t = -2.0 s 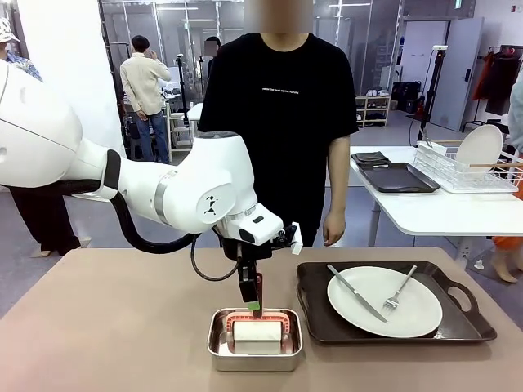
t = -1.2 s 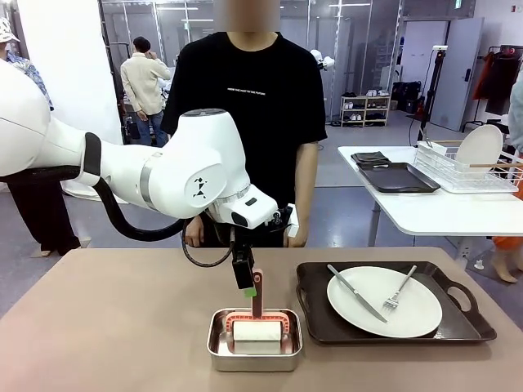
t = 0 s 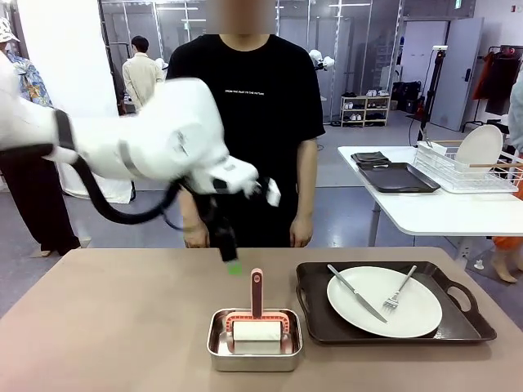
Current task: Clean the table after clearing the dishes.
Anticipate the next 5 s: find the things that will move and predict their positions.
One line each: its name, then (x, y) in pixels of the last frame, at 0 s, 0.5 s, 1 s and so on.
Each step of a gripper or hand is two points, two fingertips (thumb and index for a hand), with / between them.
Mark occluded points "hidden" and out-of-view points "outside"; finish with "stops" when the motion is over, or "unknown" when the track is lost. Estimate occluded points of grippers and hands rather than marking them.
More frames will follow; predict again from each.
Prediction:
dark tray with handles: (393, 302) (393, 302) (393, 302) (393, 302) (393, 302) (393, 302) (393, 302) (393, 301) (378, 290) (336, 253) (346, 208)
white plate: (384, 301) (384, 301) (384, 301) (384, 301) (384, 301) (384, 301) (384, 301) (384, 301) (372, 288) (337, 249) (346, 205)
silver knife: (358, 294) (358, 294) (358, 294) (358, 294) (358, 294) (358, 294) (358, 294) (358, 294) (353, 287) (327, 252) (343, 210)
silver fork: (399, 290) (399, 290) (399, 290) (399, 290) (399, 290) (399, 290) (399, 290) (398, 289) (384, 275) (341, 238) (341, 198)
hand on the left: (208, 244)/(203, 252) (210, 244)/(206, 252) (210, 244)/(206, 252) (210, 244)/(206, 252) (209, 244)/(205, 252) (223, 240)/(222, 248) (268, 245)/(270, 256) (296, 265)/(294, 277) (291, 265)/(288, 280) (267, 247)/(270, 259) (308, 221)/(302, 227)
hand on the right: (292, 242)/(295, 249) (292, 243)/(295, 249) (292, 243)/(295, 249) (291, 243)/(294, 249) (290, 243)/(294, 249) (311, 239)/(315, 246) (389, 241)/(397, 249) (430, 259)/(444, 264) (405, 256)/(422, 257) (345, 219)/(355, 218) (326, 185)/(336, 184)
robot's left gripper: (240, 277)/(238, 252) (119, 216)/(117, 220) (9, 228)/(8, 247) outside outside outside stops

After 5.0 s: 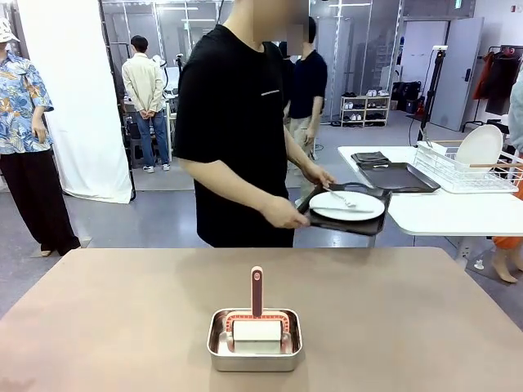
dark tray with handles: (346, 208) (363, 192) (381, 176) (388, 176) (393, 176) stops
white plate: (346, 205) (364, 188) (381, 171) (389, 172) (393, 173) hidden hidden hidden hidden (394, 174) (394, 174)
silver knife: (343, 210) (361, 192) (379, 173) (388, 174) (393, 175) hidden hidden hidden hidden (395, 176) (395, 176)
silver fork: (341, 198) (359, 183) (377, 168) (385, 169) (390, 171) hidden hidden hidden hidden (391, 171) (388, 169)
dark gray cloth: (370, 158) (370, 158) (370, 158) (370, 158) (370, 158) (369, 158) (368, 157) hidden hidden (390, 154) (393, 156)
hand on the left: (308, 221)/(302, 227) (343, 201)/(337, 207) (378, 181)/(373, 188) (392, 184)/(383, 190) (395, 186)/(386, 193) (378, 190)/(371, 197) (353, 194)/(348, 202) (352, 180)/(351, 189) (367, 167)/(367, 175) (388, 156)/(387, 165) (399, 160)/(394, 167)
hand on the right: (326, 185)/(336, 184) (340, 172)/(347, 172) (353, 158)/(359, 161) outside outside outside (356, 151)/(363, 148) outside outside outside (379, 163)/(385, 166)
robot's right gripper: outside outside outside outside (428, 199)/(417, 194) (375, 245)/(365, 261) (373, 253)/(363, 271) (365, 253)/(357, 272) (303, 253)/(304, 275) (283, 252)/(286, 272) (275, 257)/(277, 275)

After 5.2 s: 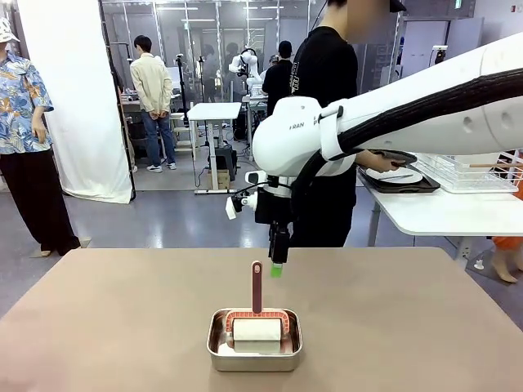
pink lint roller: (257, 314) (257, 314) (257, 314) (257, 314) (257, 314) (257, 314) (257, 314) (257, 314) (257, 314) (260, 305) (267, 284)
hand on the left: (404, 162)/(397, 168) outside outside outside outside outside outside outside outside outside (398, 150)/(394, 161)
robot's right gripper: (273, 259)/(274, 277) (265, 268)/(266, 285) (262, 273)/(263, 288) (260, 273)/(261, 289) (258, 275)/(258, 290) (258, 280)/(258, 291) (259, 286)/(258, 289) (259, 287)/(259, 289) (258, 286)/(258, 289) (259, 286)/(259, 290) (272, 254)/(271, 257)

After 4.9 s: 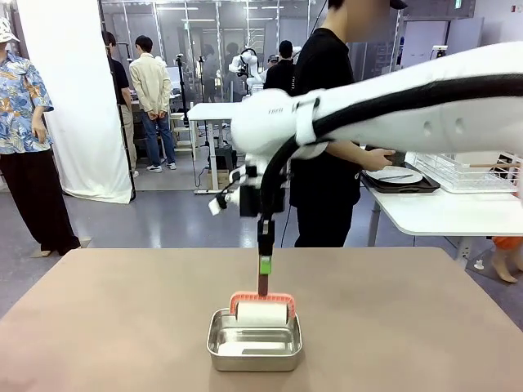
pink lint roller: (262, 297) (292, 249) (314, 241) (319, 249) (323, 257) (329, 265) (330, 274) (328, 283) (332, 287) (355, 287) (390, 287)
silver knife: (395, 176) (394, 174) (392, 170) hidden hidden hidden (377, 135) (384, 128) (407, 116) (424, 138) (422, 140)
dark gray cloth: (387, 157) (395, 148) (395, 153) hidden hidden hidden (386, 141) (397, 151) (385, 159) (388, 158) (393, 149)
hand on the left: (394, 152)/(391, 163) (406, 148)/(398, 159) (405, 152)/(397, 163) outside outside outside (391, 140)/(395, 149) (407, 151)/(410, 161) (390, 158)/(389, 170) (394, 156)/(392, 169) (401, 145)/(398, 159)
hand on the right: outside (381, 171)/(389, 174) (381, 169)/(390, 171) outside outside outside (367, 132)/(372, 131) (381, 126)/(386, 122) (407, 117)/(415, 115) (414, 136)/(421, 132) (375, 162)/(381, 159)
robot's right gripper: (267, 267)/(266, 270) (299, 215)/(295, 216) (342, 227)/(335, 226) (346, 233)/(339, 232) (342, 240)/(335, 237) (355, 248)/(350, 243) (350, 266)/(344, 261) (349, 276)/(344, 271) (352, 281)/(346, 276) (375, 280)/(369, 275) (410, 278)/(404, 274)

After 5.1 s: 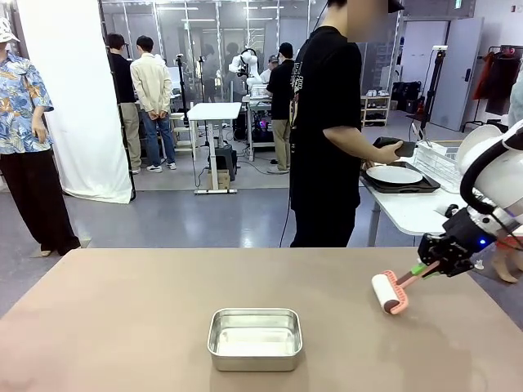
pink lint roller: (397, 287) (433, 286) (448, 286) (460, 286) (463, 273) (459, 252) (457, 238) (457, 238) (457, 237) (457, 237) (442, 234)
white plate: (394, 174) (397, 171) (396, 158) (393, 148) (394, 147) (392, 146) (391, 147) hidden hidden hidden hidden
dark gray cloth: (394, 148) (406, 144) (387, 150) (388, 148) (383, 141) (380, 143) (378, 138) (383, 145) (387, 151) (391, 156) (389, 156)
hand on the left: (402, 143)/(399, 158) (414, 141)/(415, 153) (399, 146)/(401, 157) (400, 145)/(403, 154) (392, 132)/(396, 142) (387, 134)/(390, 144) (386, 132)/(389, 142) (391, 138)/(394, 148) (396, 145)/(399, 155) (400, 150)/(403, 160) (399, 151)/(402, 161)
hand on the right: (367, 167)/(373, 165) (373, 160)/(376, 166) (370, 155)/(375, 162) outside outside outside outside outside outside (454, 126)/(463, 124) (442, 122)/(450, 120)
robot's right gripper: (418, 278)/(412, 273) (455, 270)/(447, 268) (464, 268)/(455, 267) (478, 267)/(468, 267) (471, 257)/(461, 257) (471, 215)/(461, 216) stops

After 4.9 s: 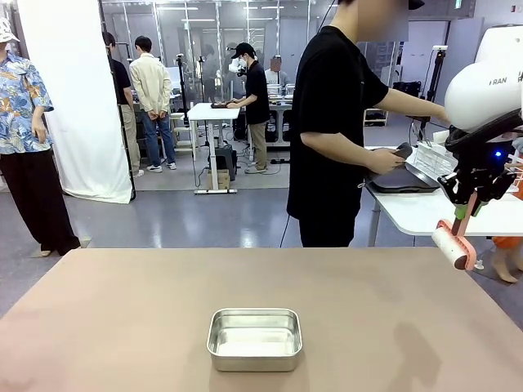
pink lint roller: (457, 237) (384, 224) (272, 253) (250, 287) (260, 288) (261, 295) (261, 308) (253, 317) stops
dark gray cloth: (391, 156) (381, 157) (388, 136) hidden hidden hidden hidden hidden hidden hidden hidden
hand on the left: (400, 151)/(404, 161) (393, 149)/(393, 159) (399, 129)/(391, 143) outside outside (350, 190)/(343, 198) (335, 204)/(327, 212) outside outside outside (189, 234)/(186, 243)
hand on the right: (454, 124)/(463, 122) (391, 113)/(398, 109) outside outside outside outside outside outside outside outside (286, 229)/(289, 237)
robot's right gripper: (471, 215)/(460, 216) (388, 202)/(380, 204) (286, 225)/(282, 230) (254, 258)/(255, 265) (261, 262)/(262, 269) (261, 268)/(262, 275) (262, 283)/(262, 290) (254, 292)/(253, 298) (255, 291)/(254, 298) (254, 282)/(253, 299) (254, 263)/(252, 288)

